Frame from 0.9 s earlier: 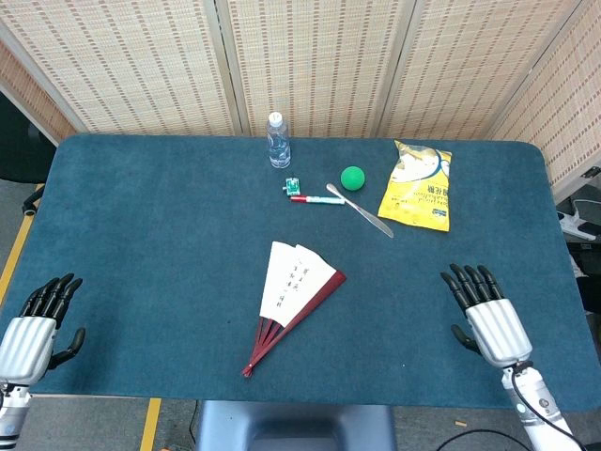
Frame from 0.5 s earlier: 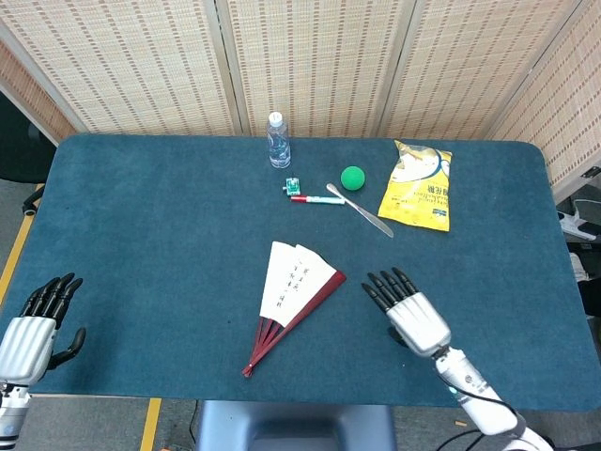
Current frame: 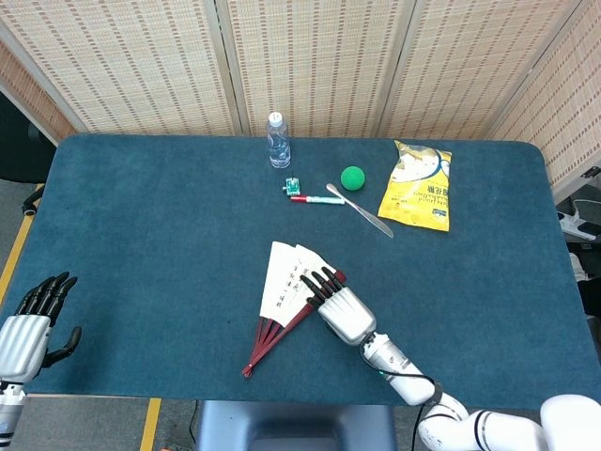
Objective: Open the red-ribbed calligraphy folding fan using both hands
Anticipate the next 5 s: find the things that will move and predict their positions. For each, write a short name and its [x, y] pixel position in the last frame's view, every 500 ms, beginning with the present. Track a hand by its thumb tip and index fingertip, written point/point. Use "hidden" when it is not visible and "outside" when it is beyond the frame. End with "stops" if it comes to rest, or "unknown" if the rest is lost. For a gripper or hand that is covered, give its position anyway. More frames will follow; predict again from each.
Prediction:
red-ribbed calligraphy folding fan: [291, 295] [291, 295] [290, 295] [287, 295] [280, 289] [248, 280] [220, 270] [211, 264] [205, 261] [199, 260] [198, 257]
left robot hand: [78, 328]/[76, 278] [76, 328]/[74, 278] [75, 329]/[73, 278] [75, 328]/[73, 277] [81, 324]/[78, 274] [111, 308]/[115, 267] [150, 290]/[154, 252] [174, 286]/[178, 247] [189, 279]/[192, 241] [191, 271]/[195, 244] [183, 265]/[184, 250]
right robot hand: [309, 301]/[301, 277] [290, 299]/[282, 275] [285, 298]/[278, 274] [278, 295]/[270, 273] [285, 293]/[275, 272] [257, 278]/[253, 264] [233, 267]/[230, 253] [228, 259]/[225, 247] [222, 256]/[220, 245] [217, 256]/[216, 244] [217, 253]/[217, 242]

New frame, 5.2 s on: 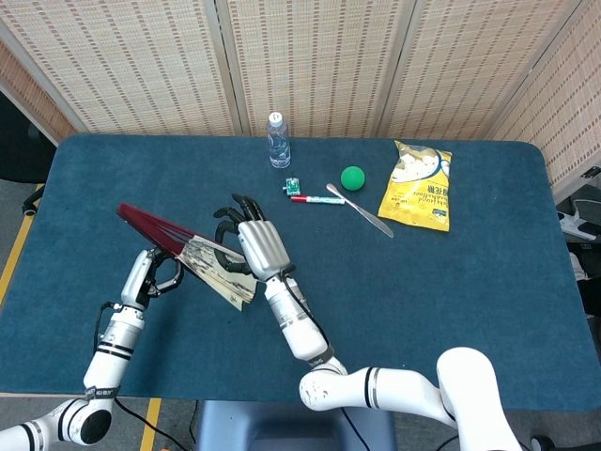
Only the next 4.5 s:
red-ribbed calligraphy folding fan: [199, 256] [197, 253] [196, 249] [183, 240] [176, 236] [201, 252] [228, 262] [268, 266] [285, 277] [285, 280]
left robot hand: [179, 263]/[178, 252] [165, 259]/[162, 249] [147, 251]/[143, 238] [125, 240]/[127, 231] [107, 234]/[115, 228] [117, 251]/[124, 230] [126, 271]/[122, 229] [129, 285]/[131, 244] [129, 293]/[132, 250] [131, 299]/[132, 254]
right robot hand: [217, 252]/[218, 241] [225, 246]/[227, 235] [238, 240]/[240, 230] [253, 241]/[254, 231] [265, 252]/[266, 242] [293, 271]/[287, 259] [318, 297]/[309, 285] [344, 310]/[326, 285] [372, 326]/[342, 278] [387, 342]/[358, 288]

